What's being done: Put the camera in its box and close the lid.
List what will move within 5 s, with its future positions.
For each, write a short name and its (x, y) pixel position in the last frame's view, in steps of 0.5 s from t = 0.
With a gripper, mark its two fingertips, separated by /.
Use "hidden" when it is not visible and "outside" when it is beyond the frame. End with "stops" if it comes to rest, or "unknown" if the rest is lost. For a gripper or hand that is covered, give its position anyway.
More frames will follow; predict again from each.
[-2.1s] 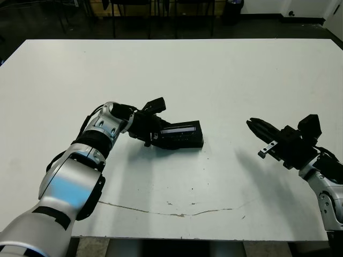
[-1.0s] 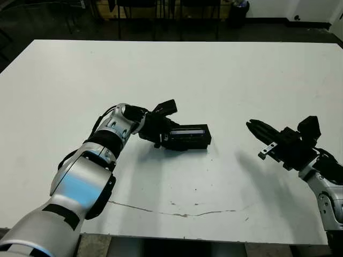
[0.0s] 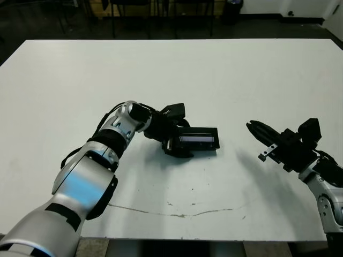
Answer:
left gripper: (191, 129)/(194, 156) (188, 128)/(191, 157) (173, 124)/(178, 154) (156, 126)/(165, 155) (150, 117)/(161, 152) (152, 113)/(163, 151) (162, 114)/(168, 152) (171, 114)/(174, 153) (175, 115)/(177, 153) (176, 117)/(179, 154) (177, 117)/(181, 154)

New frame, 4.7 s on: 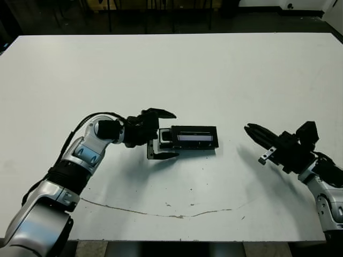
black box lid: (195, 138) (195, 138) (195, 138) (195, 138) (196, 134) (195, 133) (167, 107) (157, 114) (169, 123) (172, 128) (173, 133)
left gripper: (176, 117)/(180, 154) (178, 117)/(182, 154) (180, 119)/(185, 153) (184, 122)/(188, 152) (184, 123)/(186, 146) (181, 123)/(184, 146) (150, 101)/(161, 122) (141, 108)/(152, 126) (152, 121)/(160, 135) (154, 126)/(162, 141) (158, 127)/(163, 146)

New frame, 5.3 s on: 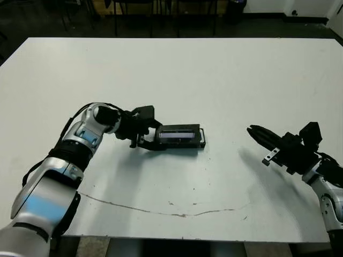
left gripper: (163, 126)/(167, 148) (168, 127)/(173, 148) (169, 128)/(175, 149) (170, 127)/(174, 150) (171, 127)/(173, 153) (142, 130)/(146, 162) (100, 103)/(127, 124) (146, 93)/(165, 103) (167, 111)/(173, 114) (129, 97)/(134, 98) (99, 86)/(102, 86)
right gripper: (247, 128)/(250, 125) (247, 129)/(251, 126) (246, 129)/(250, 126) (245, 129)/(249, 126) (245, 131)/(248, 128) (244, 133)/(248, 130) (239, 134)/(242, 131) (236, 126)/(240, 123) (238, 121)/(242, 119) stops

